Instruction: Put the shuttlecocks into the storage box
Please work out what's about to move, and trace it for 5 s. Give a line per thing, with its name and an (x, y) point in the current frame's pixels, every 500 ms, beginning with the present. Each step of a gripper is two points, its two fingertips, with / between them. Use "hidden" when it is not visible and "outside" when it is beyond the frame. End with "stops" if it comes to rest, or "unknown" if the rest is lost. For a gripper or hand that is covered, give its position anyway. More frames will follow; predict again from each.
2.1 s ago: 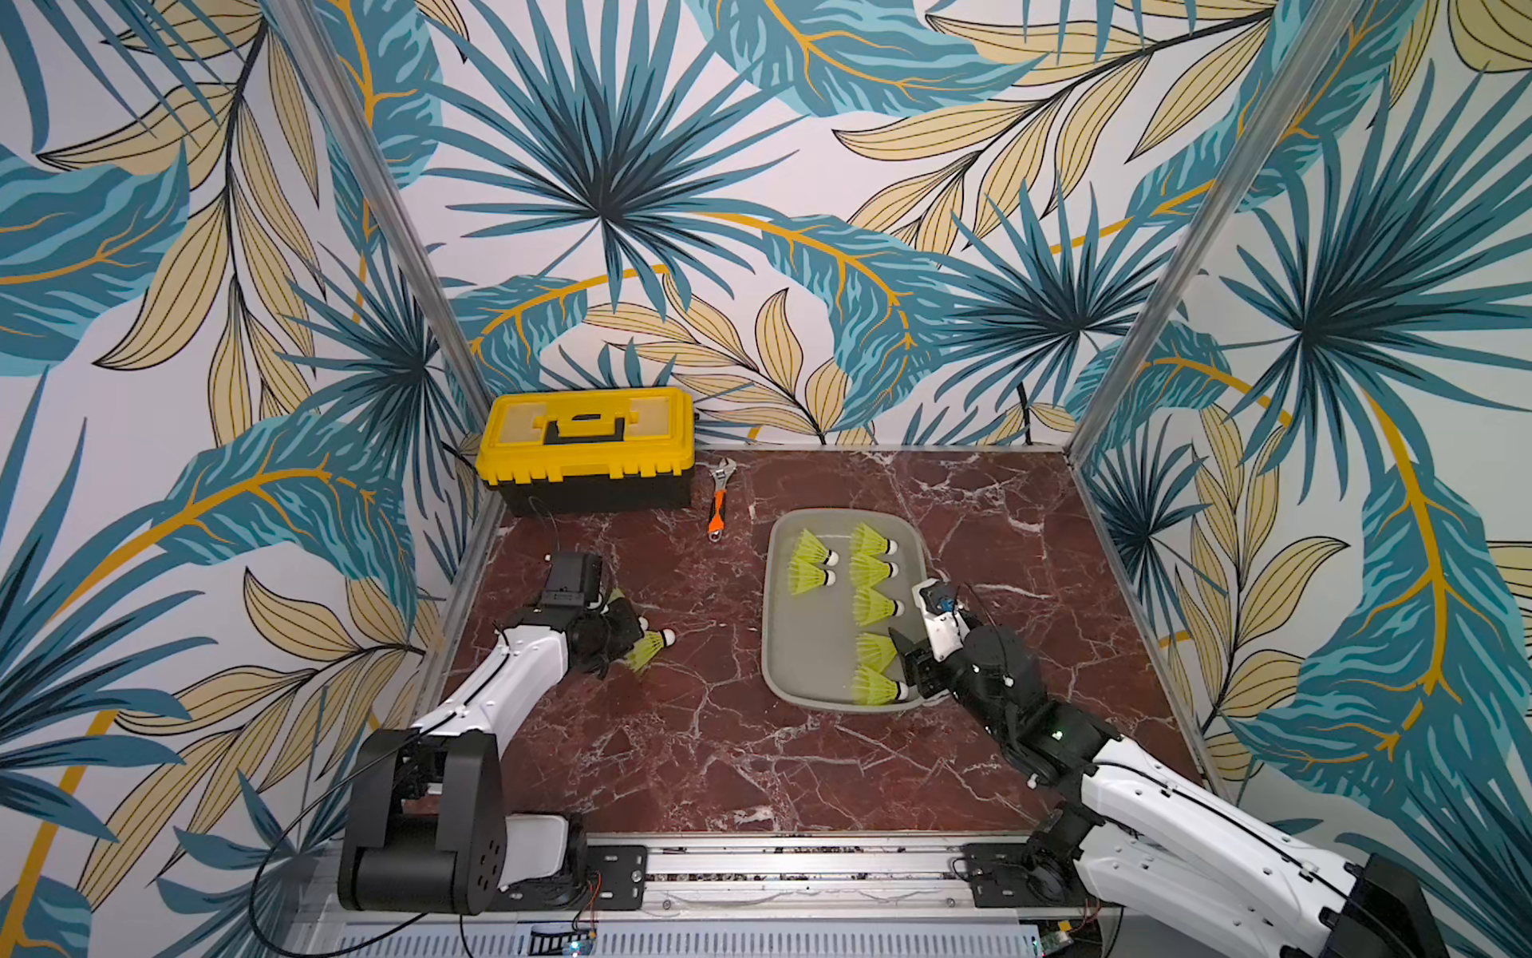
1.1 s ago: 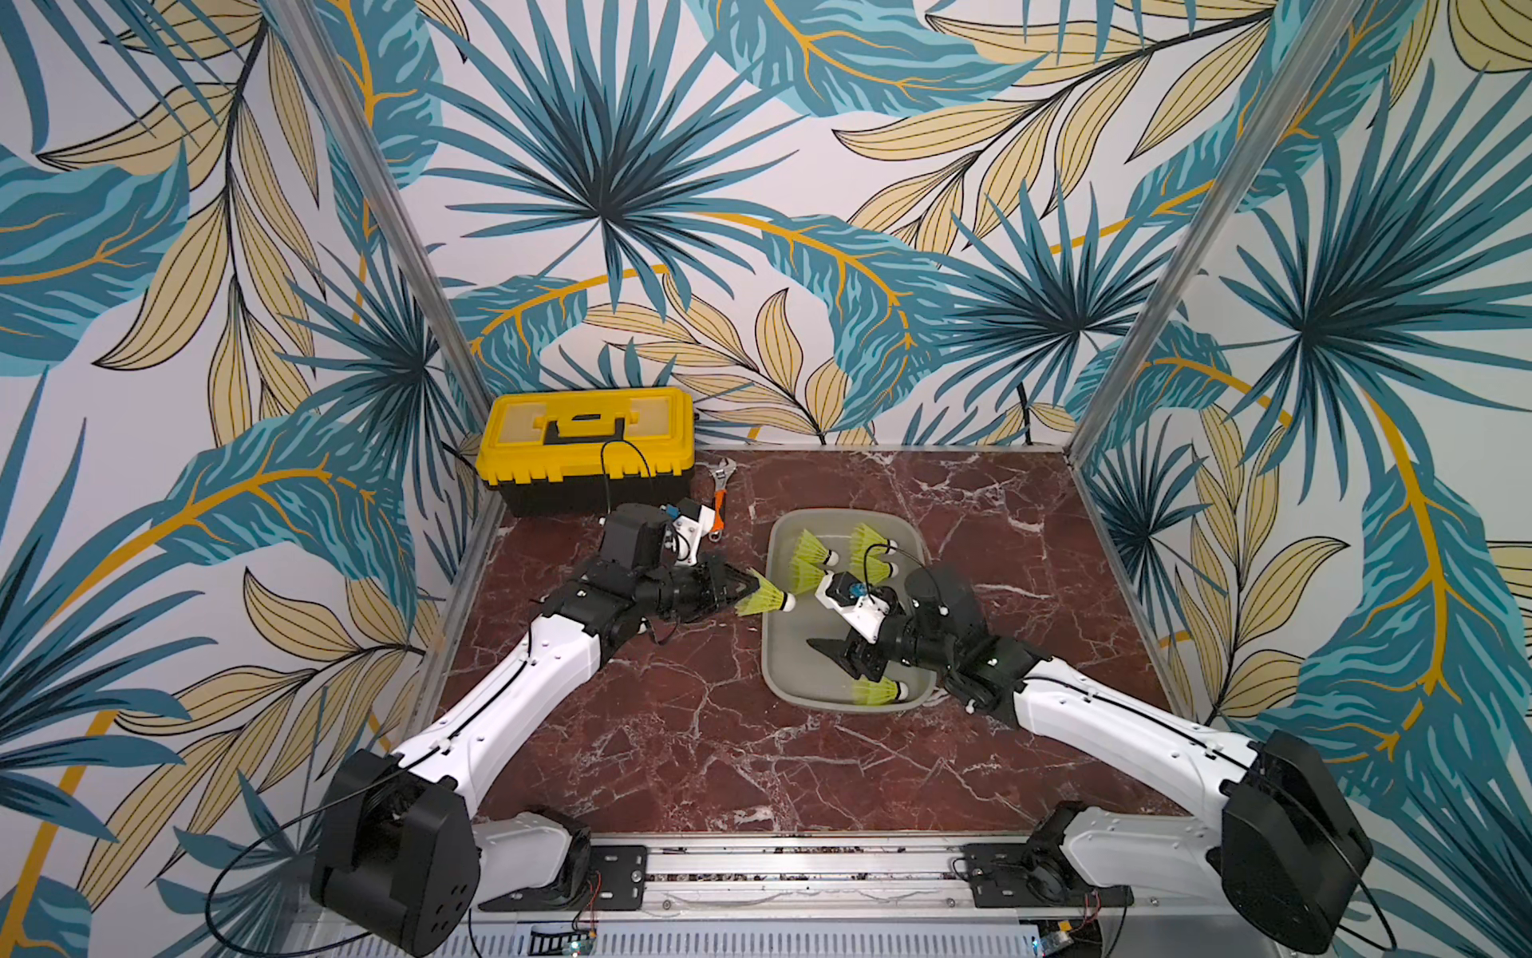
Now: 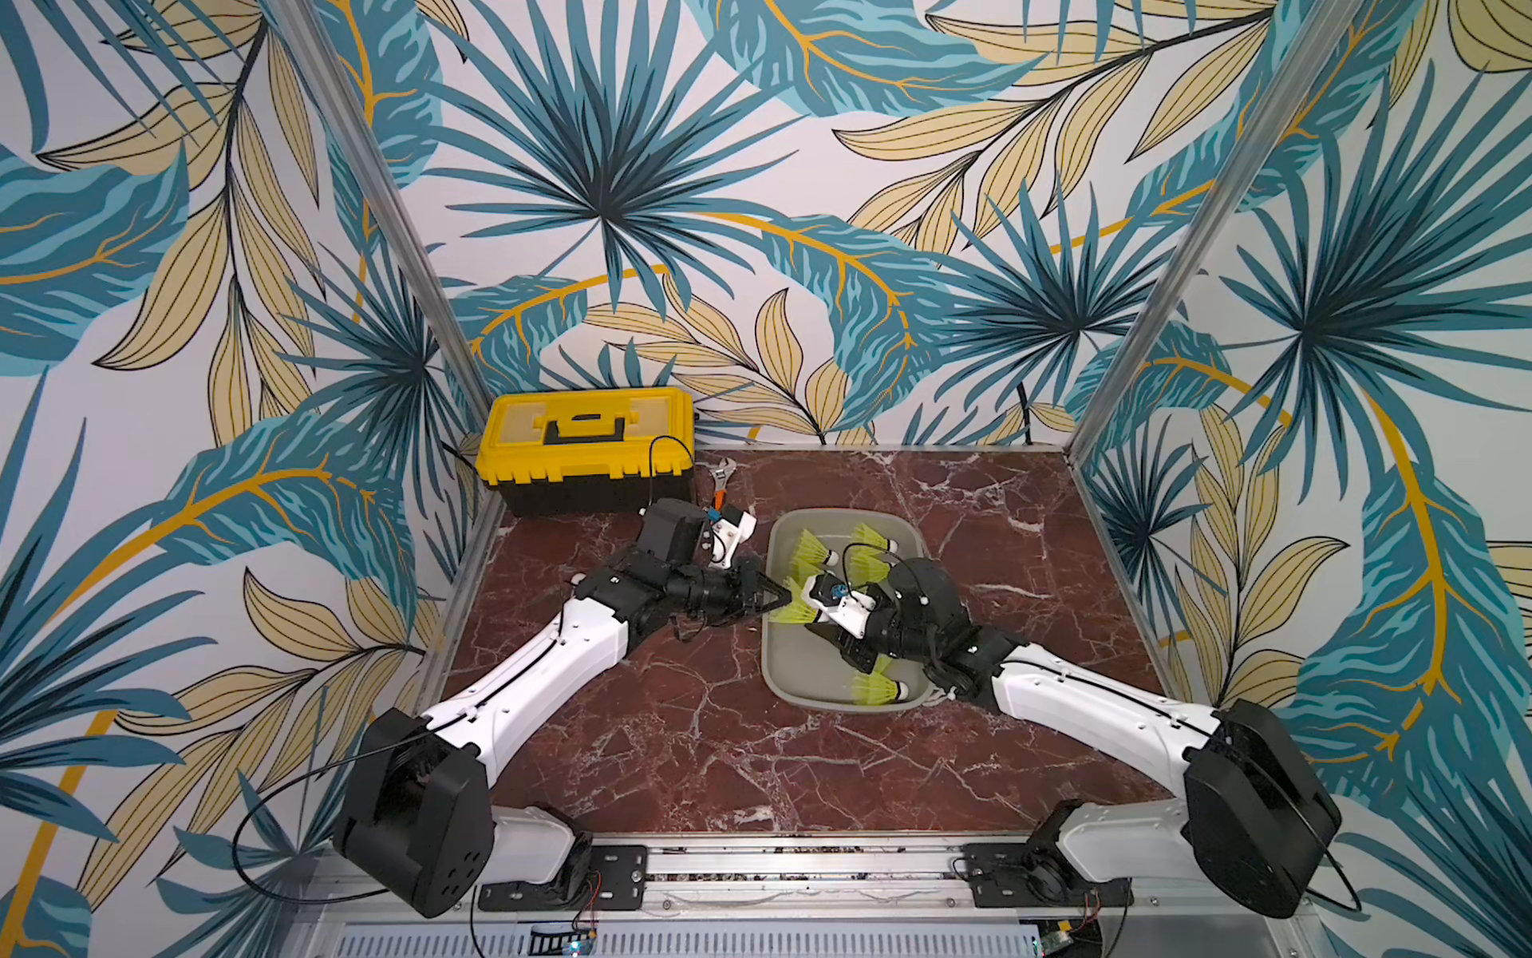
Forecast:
robot's right gripper: (806, 622)/(813, 605) (807, 623)/(812, 609) (805, 627)/(810, 613) (805, 632)/(813, 609) (837, 634)/(862, 596) (874, 625)/(911, 595) (881, 623)/(920, 595) stops

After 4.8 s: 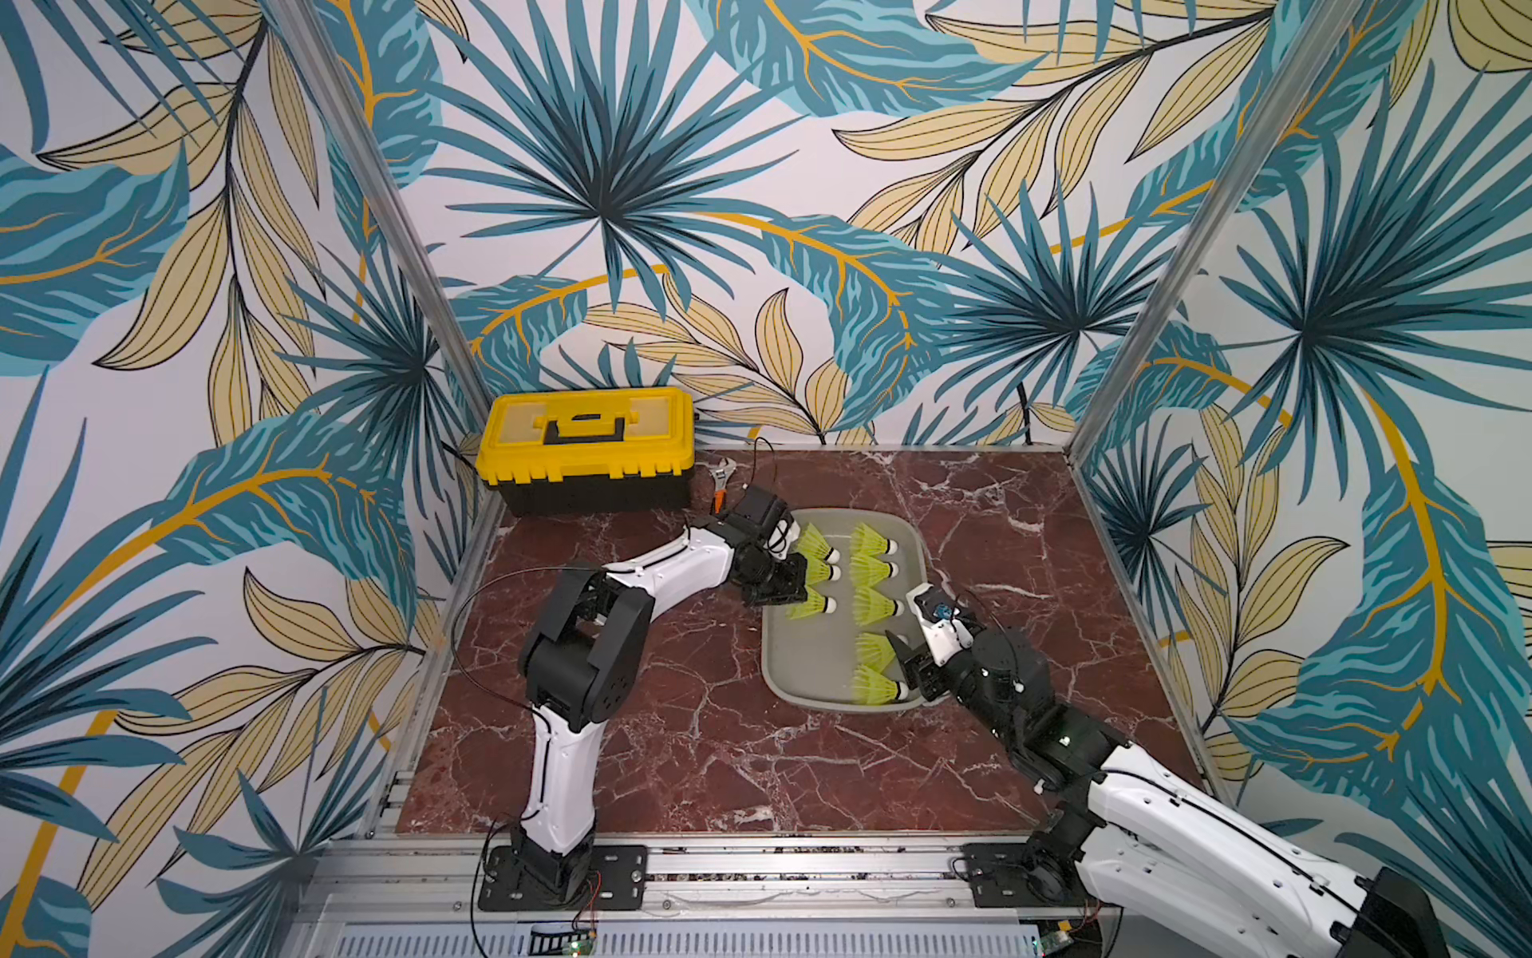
robot's left gripper: (806, 599)/(808, 598) (799, 598)/(809, 597) (797, 597)/(811, 595) (797, 587)/(814, 585) (732, 565)/(756, 560) (609, 574)/(642, 560) (587, 590)/(620, 575) (596, 610)/(626, 597) (605, 621)/(630, 610) (622, 619)/(630, 615) (630, 616)/(630, 616)

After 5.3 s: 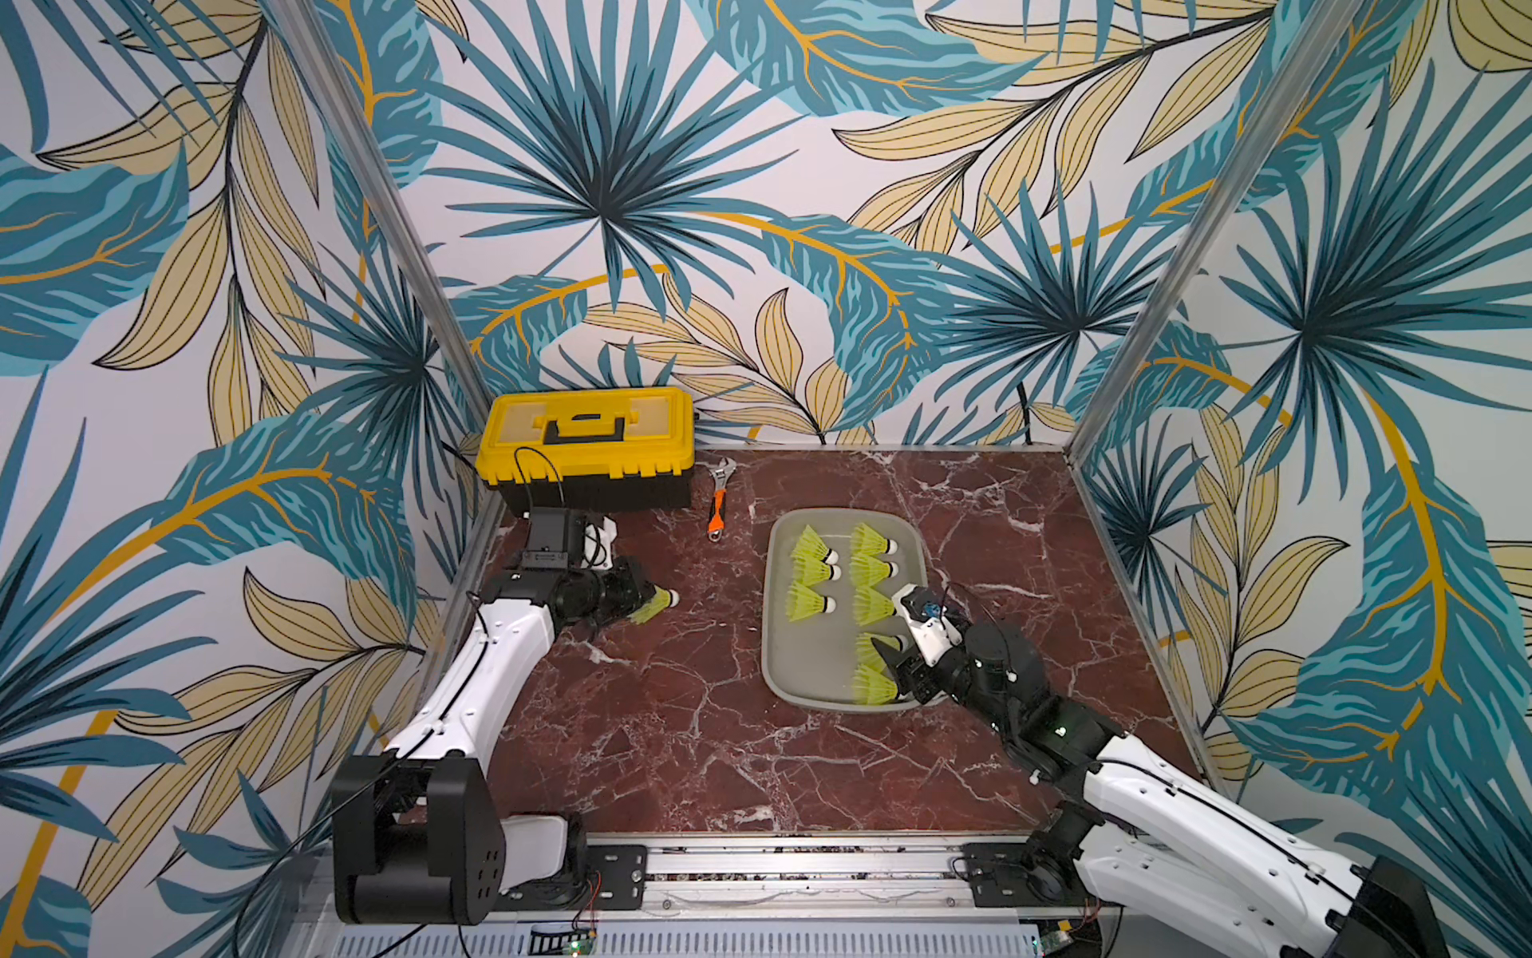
yellow shuttlecock: (651, 604) (710, 604) (769, 605) (804, 609) (806, 615) (808, 617) (809, 619) (813, 604) (820, 597) (821, 620) (815, 631)
robot's left gripper: (657, 591)/(657, 591) (762, 589)/(762, 589) (797, 594)/(797, 594) (805, 601)/(805, 601) (807, 607)/(808, 607) (803, 609)/(815, 607) (805, 613)/(814, 612) (816, 605)/(816, 605) (818, 590)/(819, 590) (824, 619)/(824, 619) (814, 626)/(815, 626)
robot's right gripper: (872, 639)/(908, 608) (831, 643)/(853, 604) (822, 641)/(841, 603) (822, 630)/(840, 595) (817, 631)/(830, 601) (819, 627)/(825, 612) (818, 630)/(824, 616) (818, 638)/(833, 605) (853, 633)/(882, 597) (875, 624)/(911, 592) (877, 629)/(914, 598)

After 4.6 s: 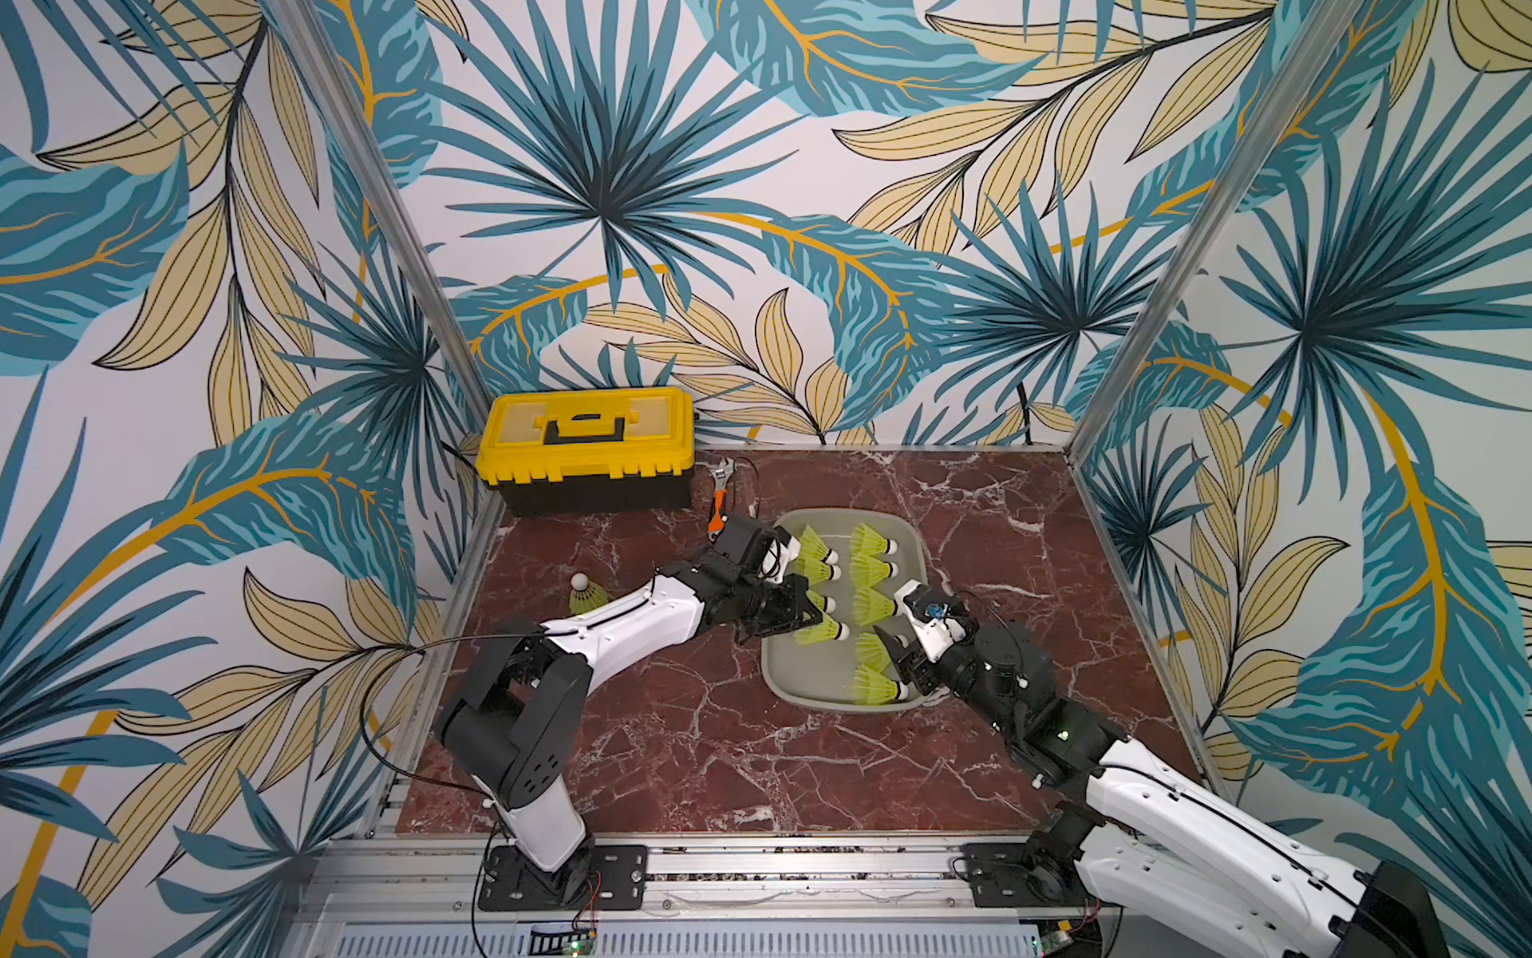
robot's left gripper: (822, 619)/(822, 619) (813, 626)/(813, 626) (809, 631)/(809, 631) (801, 635)/(801, 635) (801, 633)/(801, 633) (800, 631)/(800, 631) (795, 625)/(809, 622) (792, 604)/(808, 600) (669, 568)/(698, 557) (546, 596)/(591, 567) (560, 611)/(604, 588)

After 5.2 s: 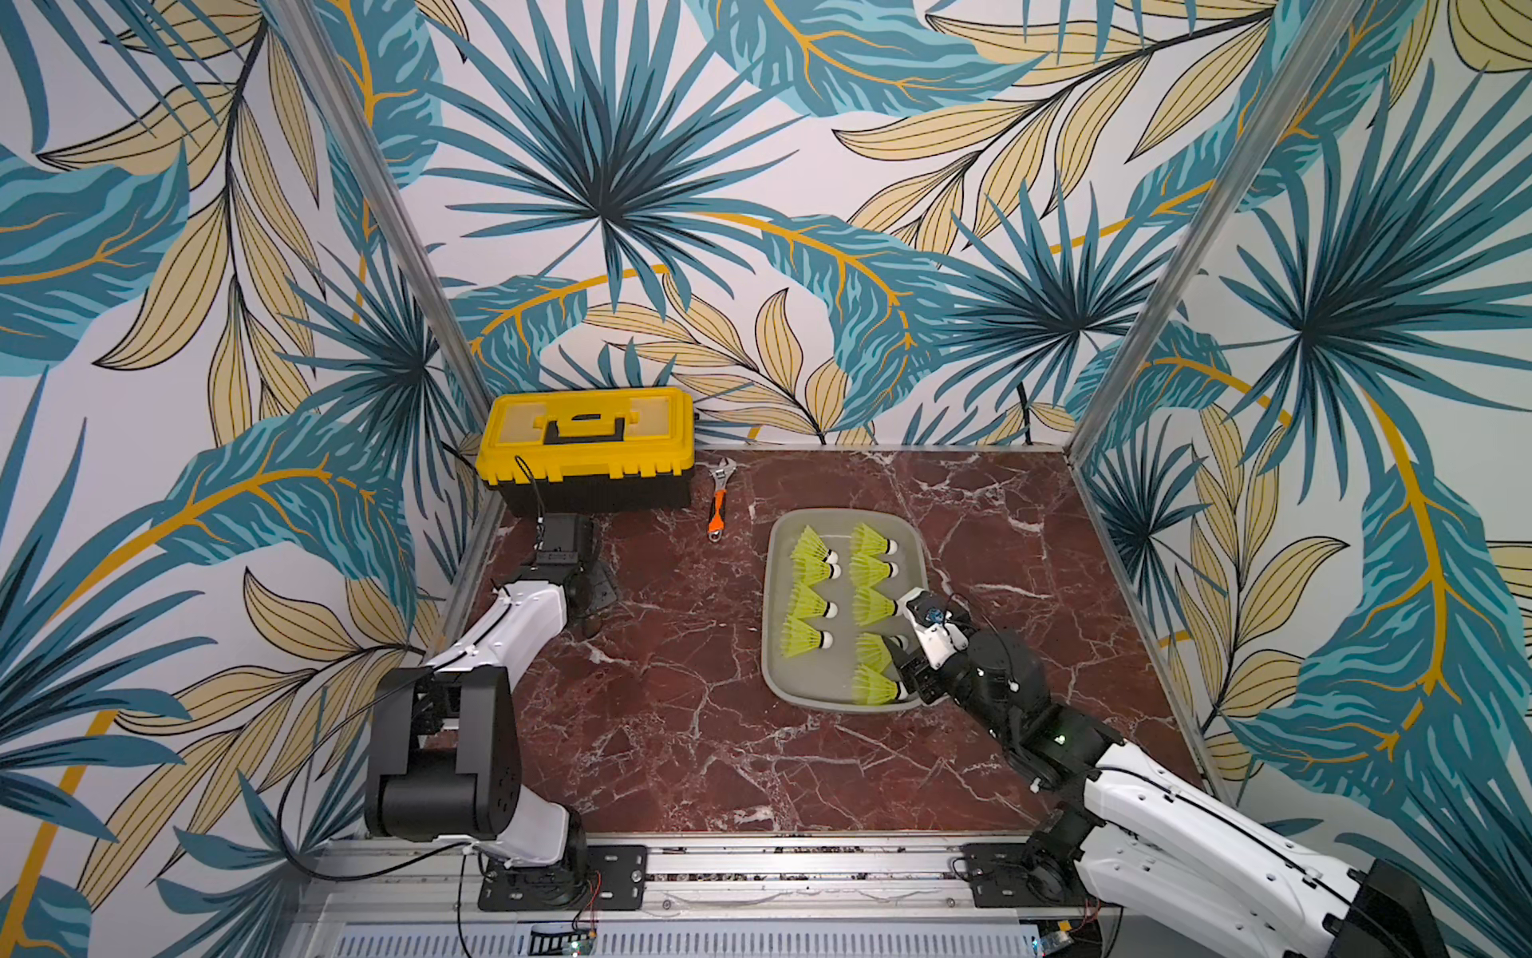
yellow shuttlecock: (586, 594) (586, 596) (582, 604) (600, 610) (639, 626) (665, 630) (663, 630) (663, 630) (663, 630) (671, 626) (695, 619)
robot's left gripper: (562, 611)/(603, 590) (567, 586)/(596, 575) (567, 589)/(580, 585) (578, 590)/(592, 587) (637, 609)/(650, 610) (677, 605)/(697, 612) (683, 580)/(721, 581) (631, 618)/(666, 593) (645, 623)/(670, 602) (655, 619)/(662, 612) (701, 594)/(701, 594)

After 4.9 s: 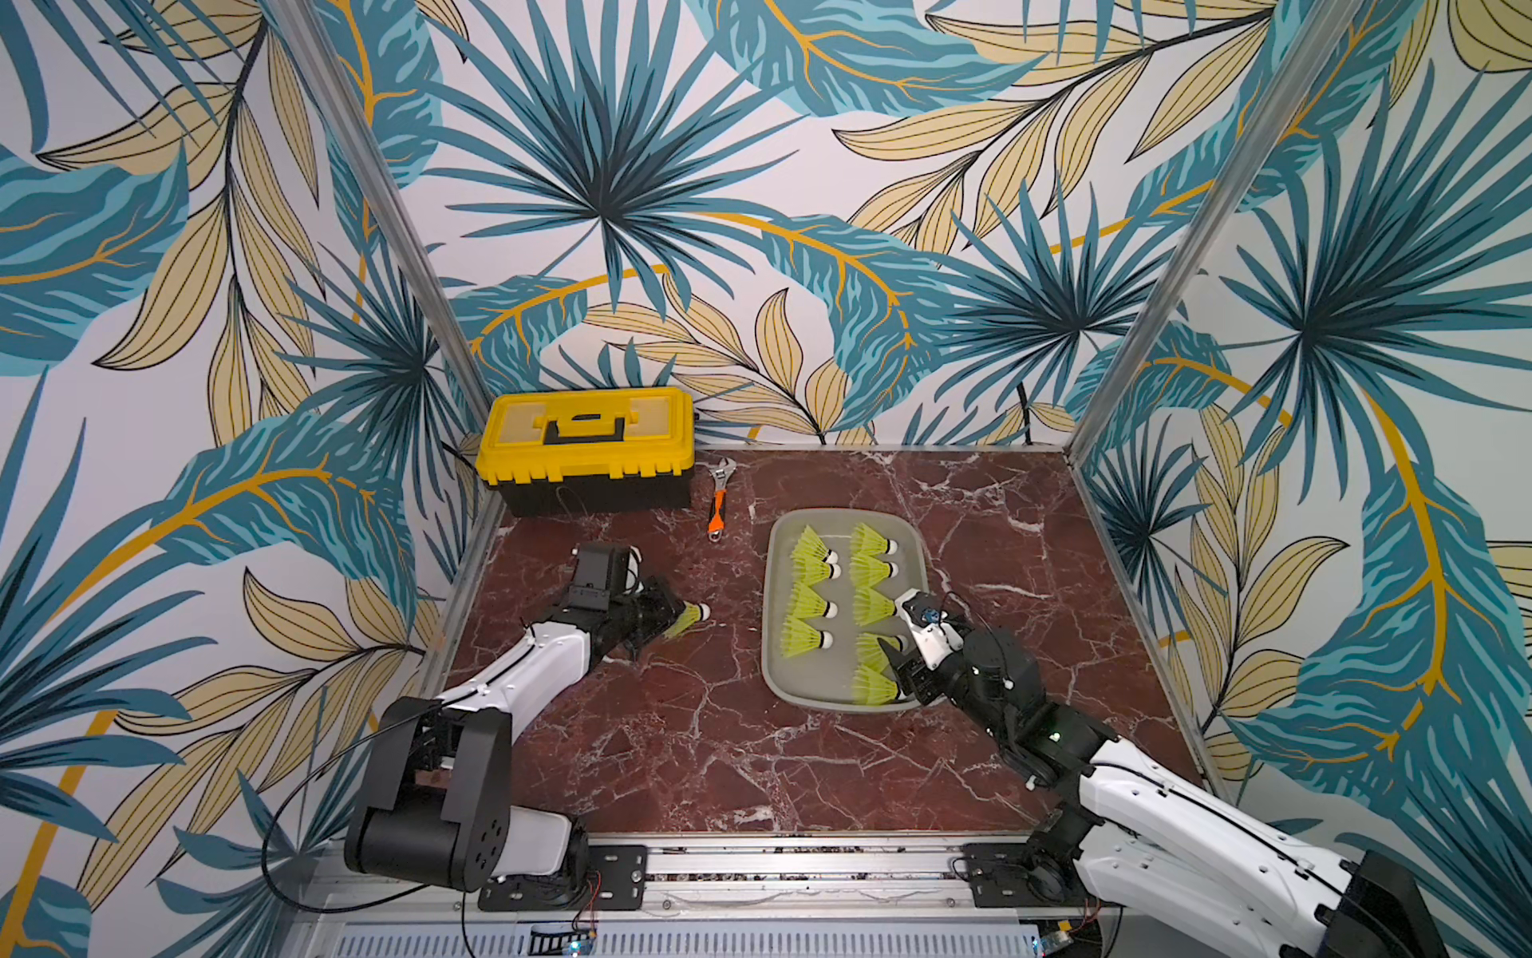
yellow shuttlecock: (682, 620) (747, 612) (812, 604) (812, 604) (812, 606) (813, 625) (816, 634) (816, 616) (824, 628) (828, 655) (826, 659)
robot's left gripper: (685, 605)/(685, 605) (785, 579)/(785, 579) (821, 603)/(821, 603) (823, 609)/(823, 609) (825, 612)/(825, 612) (812, 619)/(821, 619) (817, 630)/(825, 631) (827, 625)/(827, 625) (827, 619)/(827, 619) (832, 650)/(832, 650) (826, 658)/(826, 658)
robot's right gripper: (879, 638)/(917, 609) (863, 648)/(893, 613) (843, 643)/(863, 612) (835, 633)/(848, 610) (832, 631)/(838, 617) (833, 644)/(839, 630) (832, 647)/(837, 633) (832, 649)/(843, 620) (860, 641)/(888, 606) (874, 634)/(907, 601) (874, 634)/(908, 602)

